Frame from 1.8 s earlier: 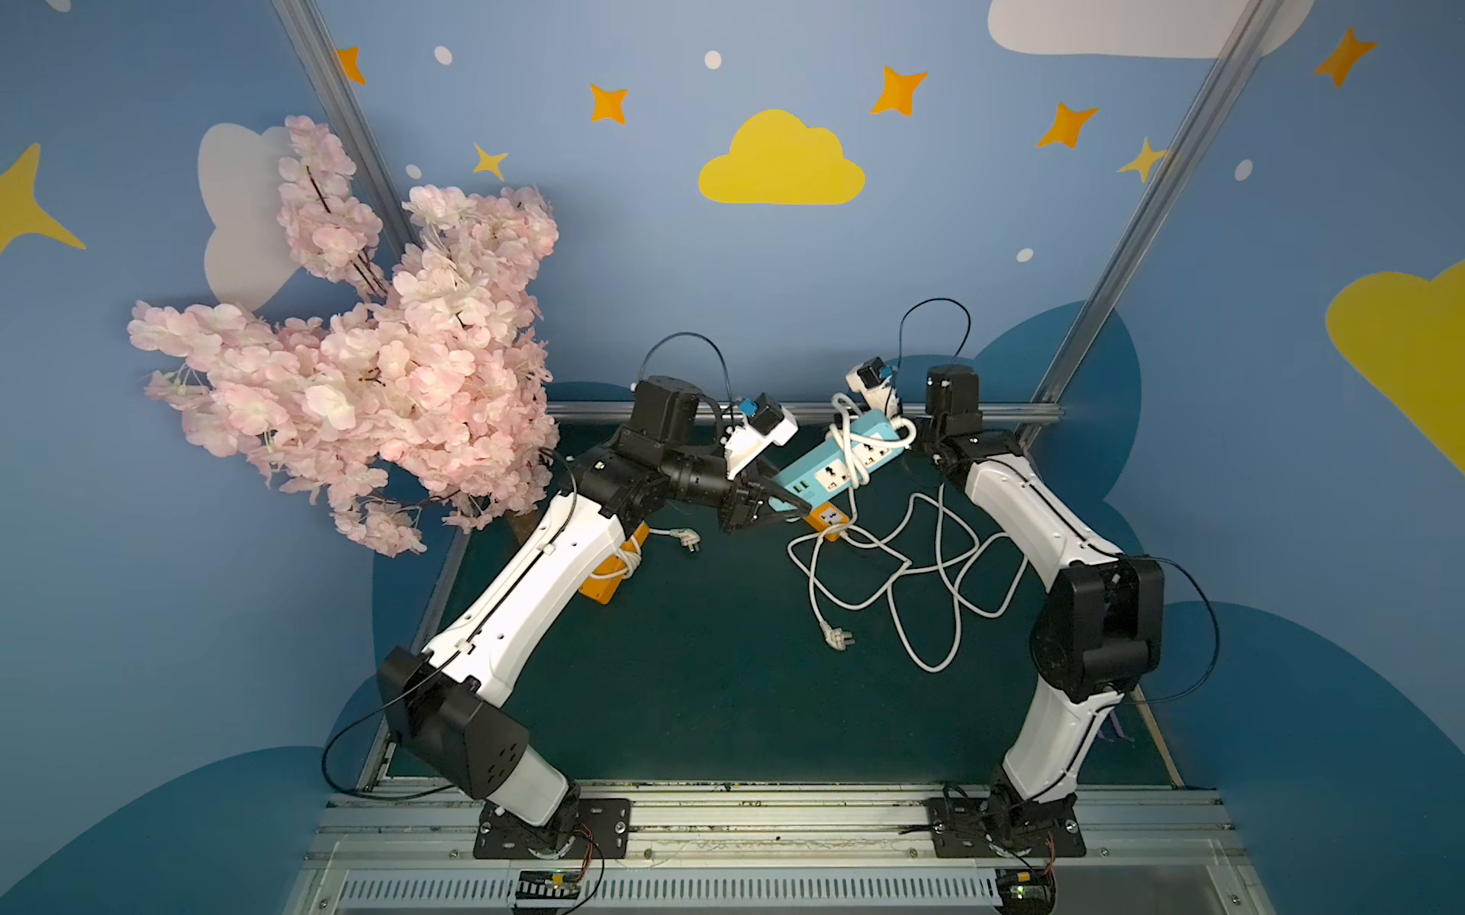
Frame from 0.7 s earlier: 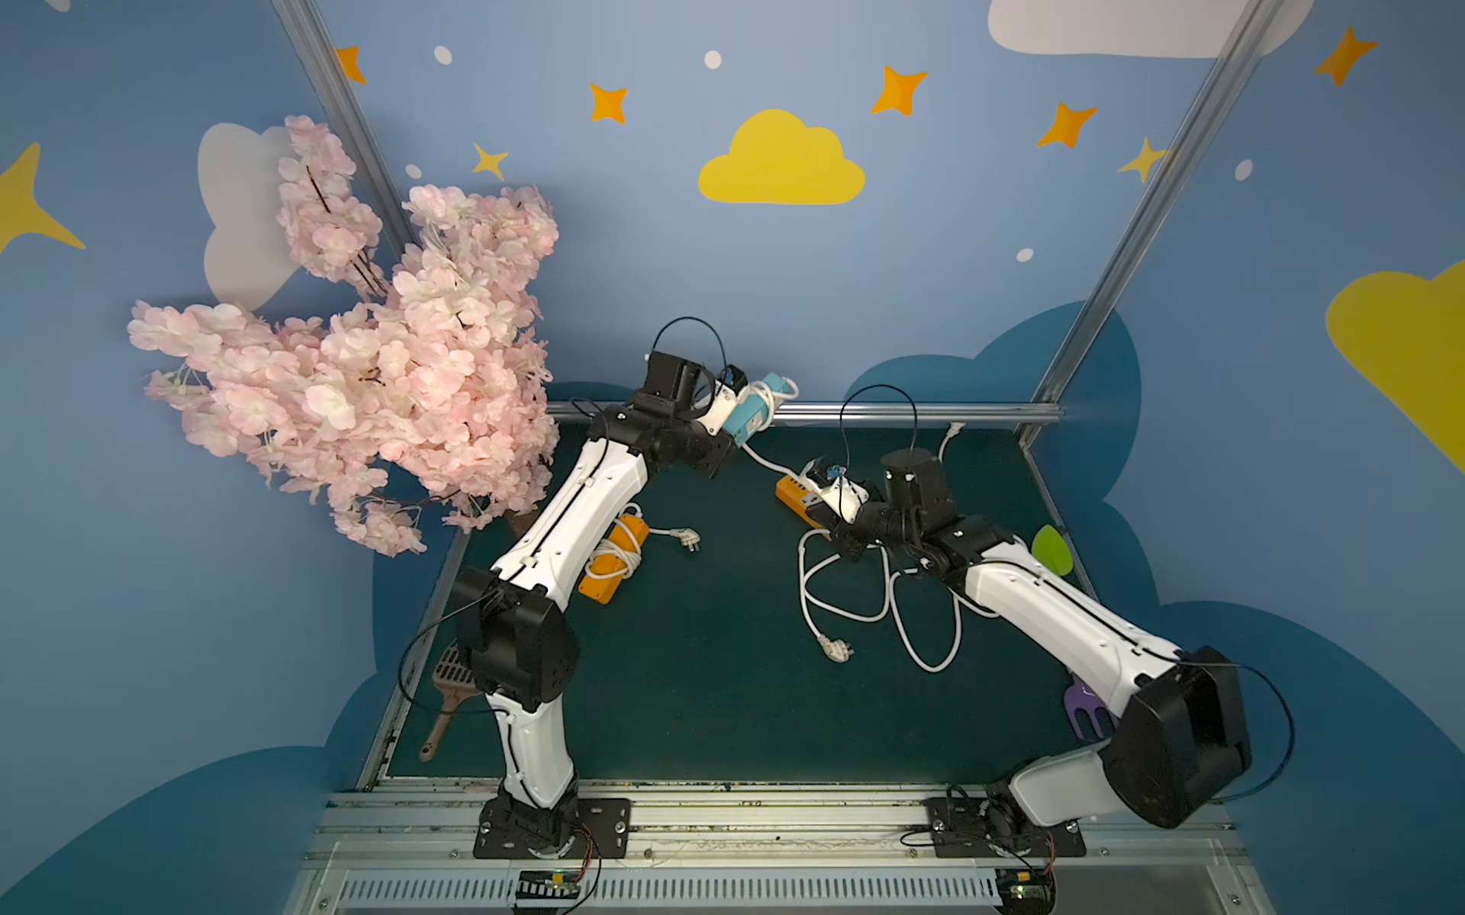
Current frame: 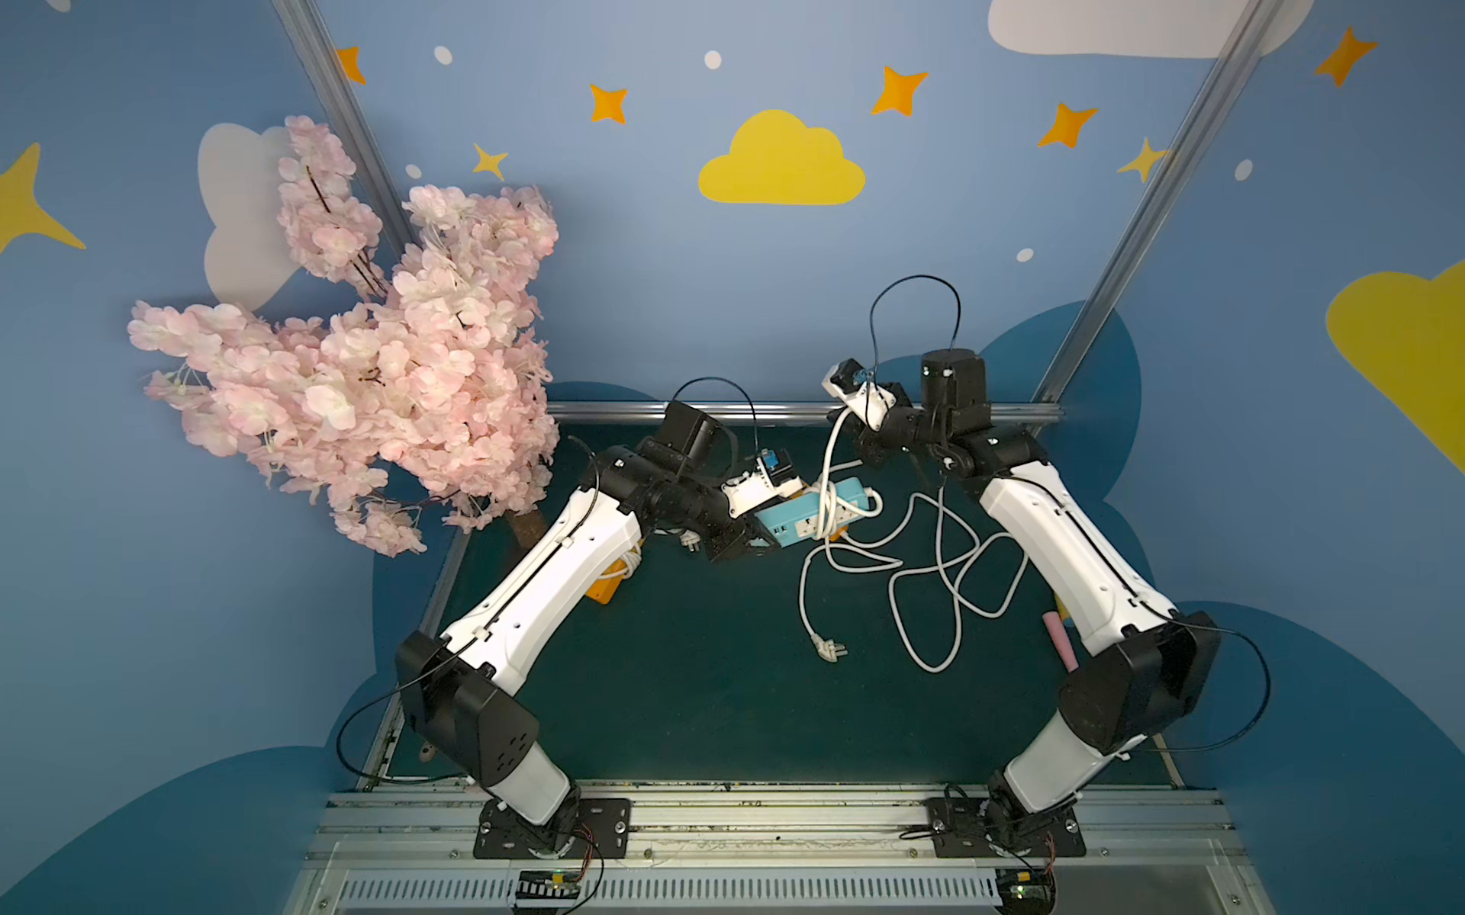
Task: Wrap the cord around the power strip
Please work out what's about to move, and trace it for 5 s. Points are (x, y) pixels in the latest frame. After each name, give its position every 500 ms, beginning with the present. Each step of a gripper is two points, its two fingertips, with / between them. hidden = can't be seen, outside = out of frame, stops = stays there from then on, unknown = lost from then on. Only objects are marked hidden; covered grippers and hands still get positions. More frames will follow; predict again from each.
blue power strip with white cord: (813, 512) (824, 499) (828, 470) (824, 432) (812, 417) (803, 405) (756, 384) (714, 401) (735, 475) (794, 511) (799, 480)
left gripper: (783, 544)/(774, 544) (792, 533)/(783, 535) (803, 506)/(792, 514) (806, 473)/(794, 482) (795, 458)/(782, 467) (790, 444)/(776, 455) (749, 423)/(737, 431) (702, 433)/(691, 433) (724, 495)/(712, 491) (770, 533)/(760, 533) (773, 507)/(764, 512)
right gripper: (847, 414)/(849, 425) (831, 416)/(833, 428) (844, 453)/(847, 462) (818, 481)/(820, 490) (811, 494)/(813, 503) (787, 508)/(790, 517) (771, 537)/(775, 545) (765, 540)/(771, 547) (803, 471)/(806, 480) (829, 408)/(831, 417) (808, 409)/(810, 418)

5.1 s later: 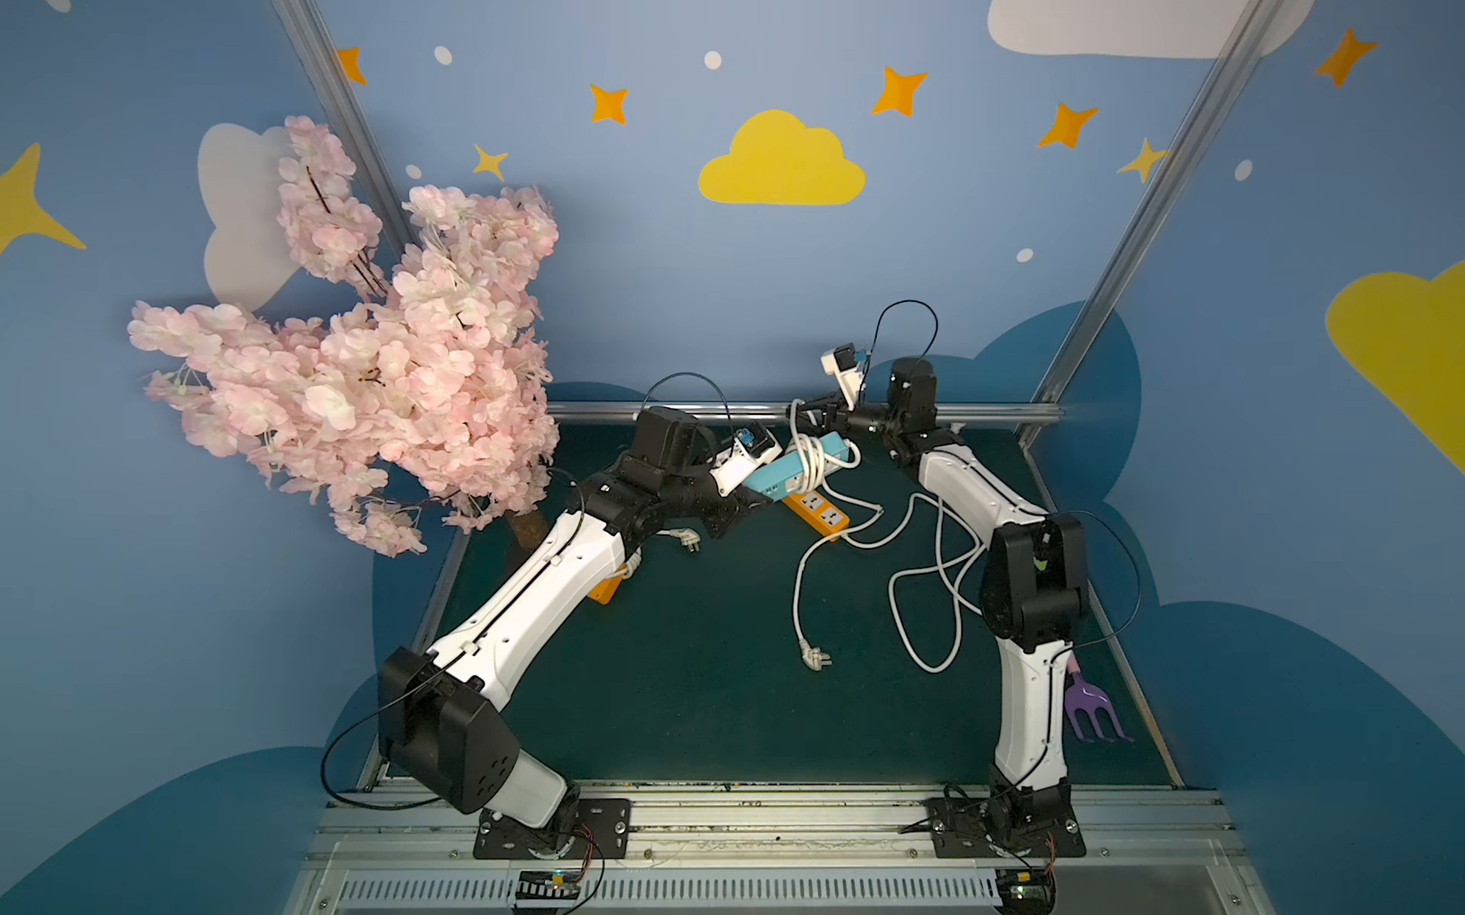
blue power strip with white cord: (797, 471) (787, 424) (739, 377) (722, 390) (747, 432) (794, 486) (806, 473) (810, 444) (808, 414) (782, 391) (709, 362)
left gripper: (771, 499)/(762, 506) (768, 461)/(756, 469) (734, 414)/(721, 422) (712, 420)/(700, 419) (728, 459)/(717, 457) (766, 511)/(757, 513) (780, 502)/(770, 506) (788, 477)/(777, 484) (787, 448)/(776, 460) (767, 425)/(756, 436) (702, 394)/(691, 400)
right gripper: (801, 412)/(803, 421) (811, 454)/(813, 463) (792, 493)/(797, 501) (775, 507)/(780, 514) (780, 482)/(784, 490) (798, 435)/(800, 444) (798, 442)/(801, 452) (795, 463)/(797, 473) (783, 487)/(785, 496) (760, 509)/(763, 518) (773, 516)/(778, 526)

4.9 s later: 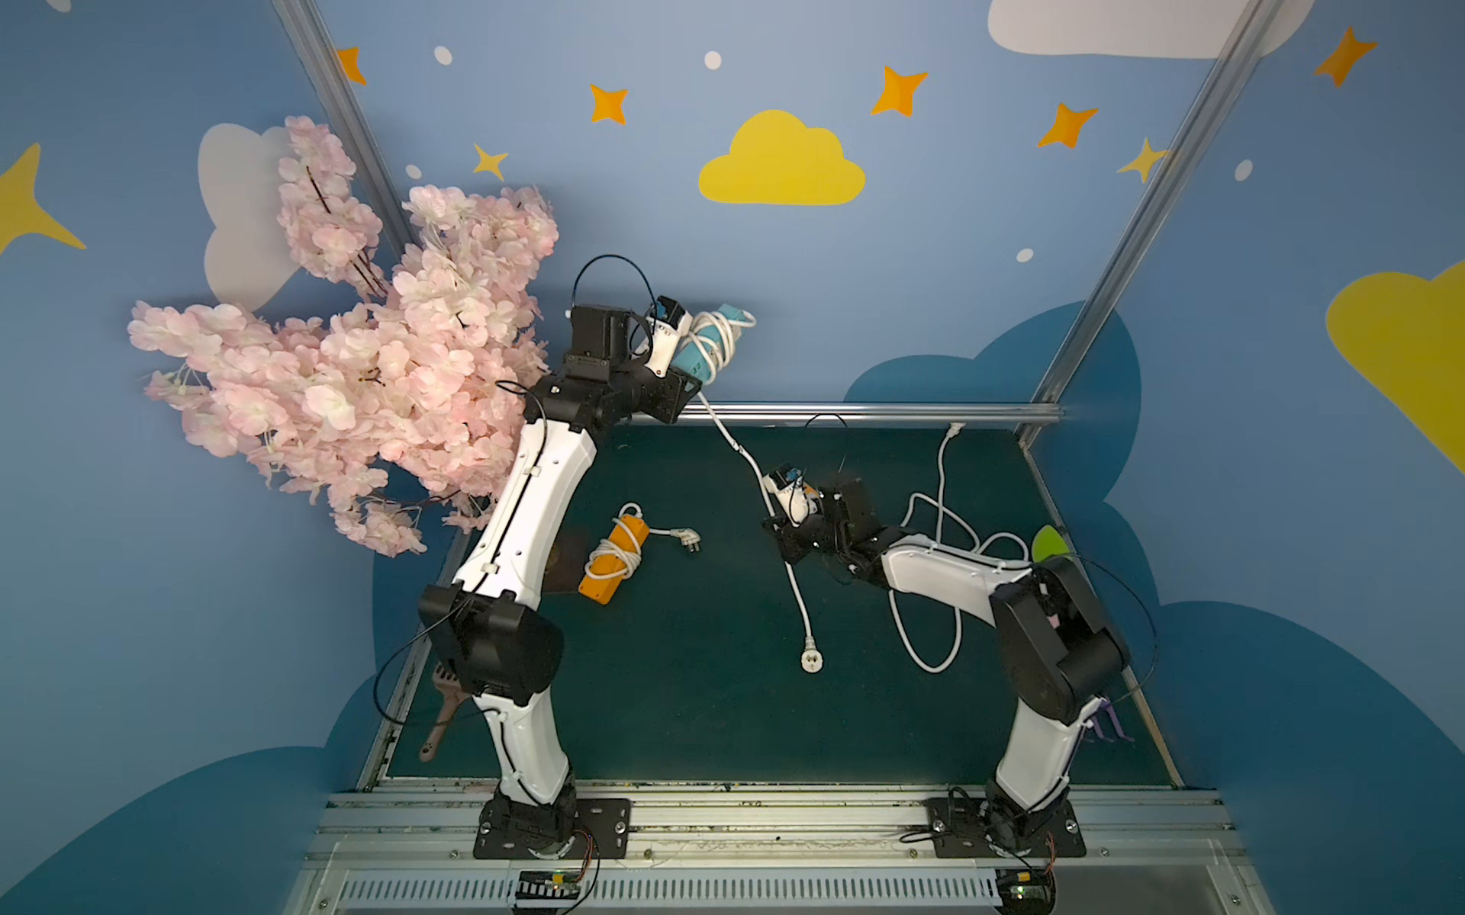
blue power strip with white cord: (707, 350) (723, 439) (784, 492) (817, 485) (825, 459) (826, 439) (753, 389) (739, 483) (794, 533) (807, 539) (794, 502)
left gripper: (700, 384)/(689, 391) (713, 456)/(701, 460) (759, 512)/(749, 516) (788, 513)/(777, 519) (797, 493)/(786, 501) (799, 474)/(787, 483) (746, 423)/(735, 435) (723, 499)/(714, 499) (766, 555)/(757, 557) (780, 567)/(771, 574) (774, 536)/(765, 548)
right gripper: (769, 522)/(774, 531) (802, 484)/(805, 493) (826, 413)/(829, 422) (837, 427)/(840, 436) (826, 475)/(828, 484) (799, 490)/(801, 499) (771, 535)/(776, 544) (748, 519)/(753, 526) (803, 481)/(806, 490) (817, 492)/(819, 501) (807, 522)/(809, 531)

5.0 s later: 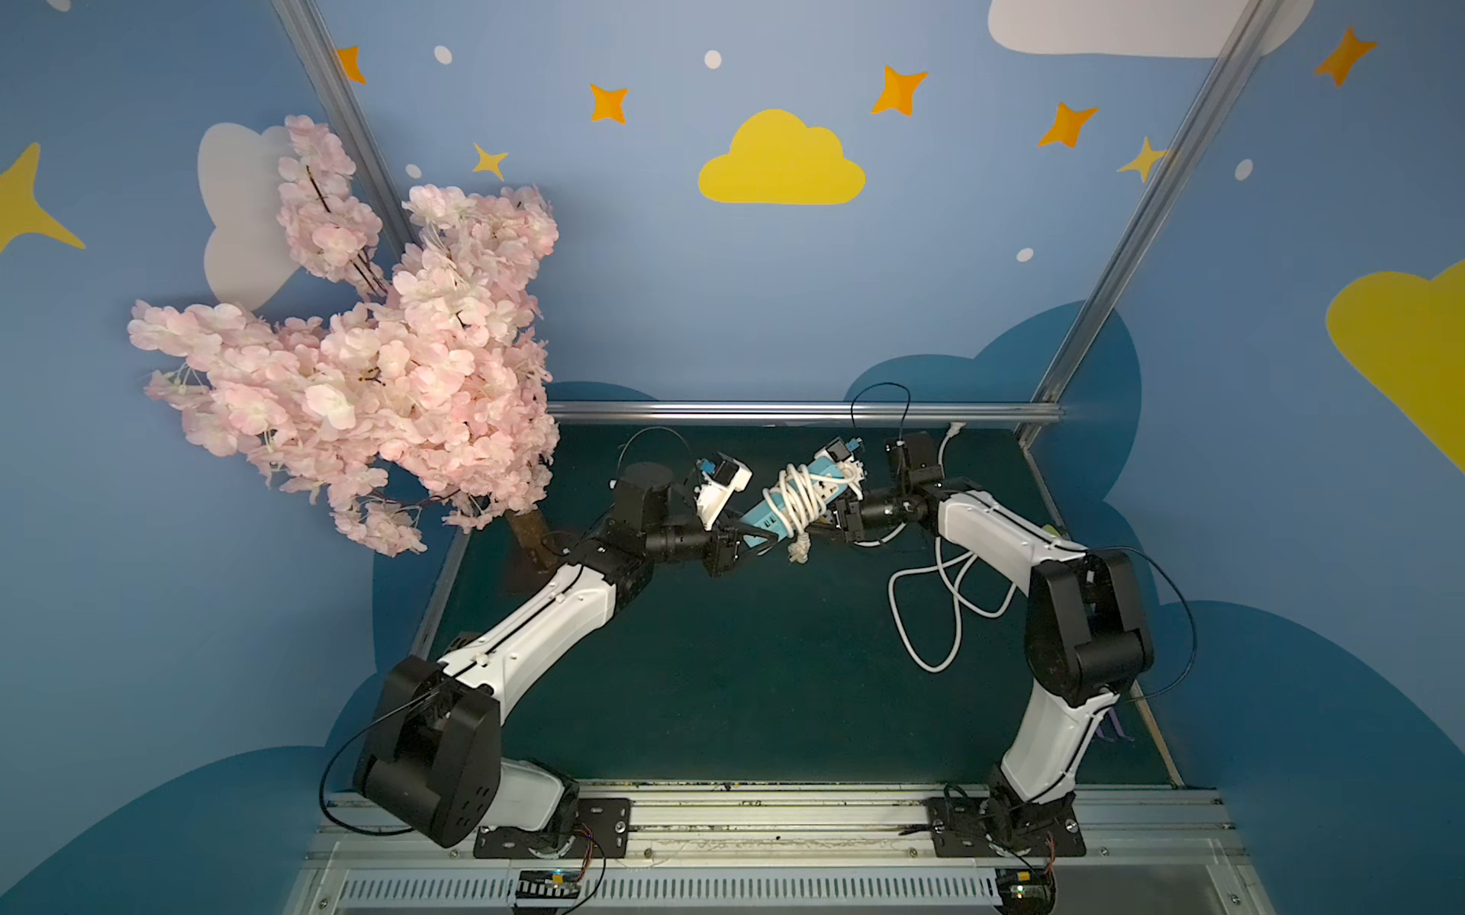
blue power strip with white cord: (797, 501) (762, 517) (736, 563) (731, 582) (726, 586) (727, 586) (720, 586) (717, 586) stops
left gripper: (776, 535)/(767, 547) (751, 551)/(737, 560) (735, 593)/(717, 591) (733, 604)/(710, 603) (728, 606)/(706, 606) (727, 604)/(706, 606) (710, 591)/(698, 608) (701, 584)/(694, 608) (702, 585)/(695, 608) (703, 586)/(696, 608) (706, 564)/(697, 590)
right gripper: (808, 522)/(810, 531) (790, 526)/(794, 535) (763, 560)/(771, 569) (760, 571)/(773, 582) (762, 554)/(790, 577) (732, 549)/(760, 572) (720, 551)/(747, 573) (711, 552)/(739, 574) (710, 553)/(739, 574) (719, 547)/(751, 572) (793, 522)/(818, 546)

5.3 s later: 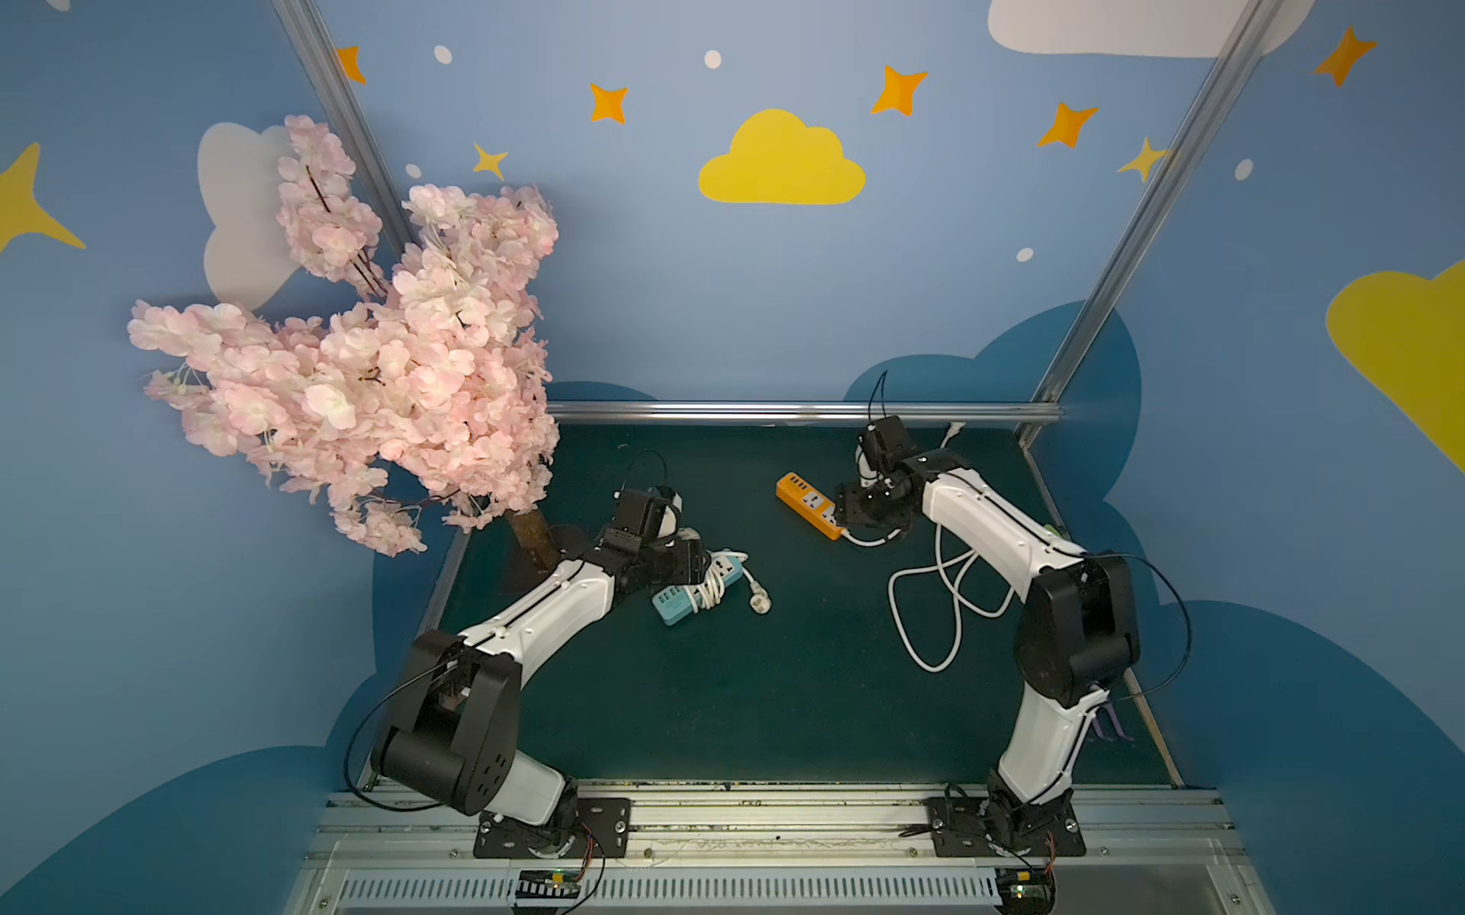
orange power strip with white cord: (813, 506) (813, 506) (816, 502) (790, 515) (774, 549) (769, 564) (767, 570) (770, 567) (779, 527) (786, 478) (783, 458)
left gripper: (707, 551)/(698, 579) (724, 532)/(717, 559) (717, 523)/(712, 552) (716, 509)/(713, 535) (743, 533)/(738, 554) (749, 546)/(740, 568) (750, 555)/(740, 578) (757, 558)/(747, 579) (766, 526)/(756, 541) (775, 488)/(764, 499) (774, 471)/(763, 483)
right gripper: (838, 508)/(858, 531) (822, 501)/(841, 518) (813, 508)/(837, 507) (794, 525)/(809, 514) (779, 558)/(784, 541) (775, 573)/(778, 555) (774, 579)/(776, 560) (779, 579)/(781, 558) (827, 559)/(829, 534) (880, 532)/(885, 506) (862, 526)/(869, 507)

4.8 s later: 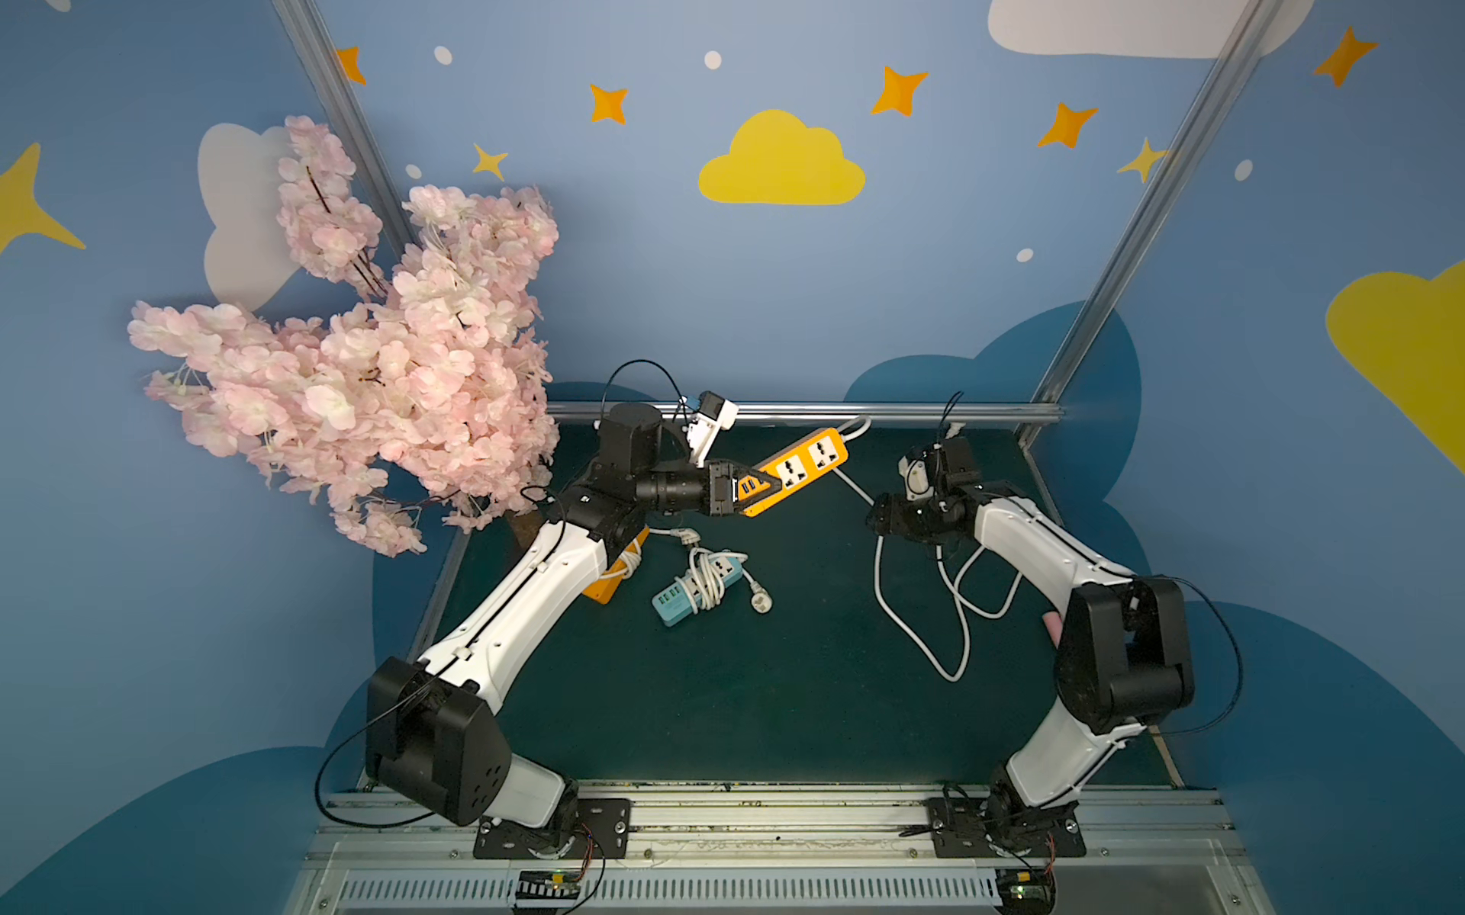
orange power strip with white cord: (790, 471) (774, 439) (728, 407) (772, 497) (797, 511) (807, 468) (755, 426) (744, 421) (748, 436) (763, 494) (803, 531)
left gripper: (781, 483)/(769, 494) (765, 453)/(753, 467) (726, 419)/(717, 435) (762, 506)/(751, 515) (784, 526)/(772, 534) (793, 484)/(782, 495) (747, 437)/(737, 452) (737, 430)/(728, 446) (742, 444)/(732, 458) (761, 499)/(749, 508) (792, 535)/(781, 544)
right gripper: (868, 524)/(877, 501) (854, 528)/(858, 517) (776, 547)/(781, 540) (835, 446)/(840, 439) (854, 440)/(857, 431) (836, 479)/(838, 469) (818, 518)/(820, 509) (790, 536)/(793, 527) (769, 538)/(774, 529) (796, 498)/(800, 489) (829, 469)/(831, 460)

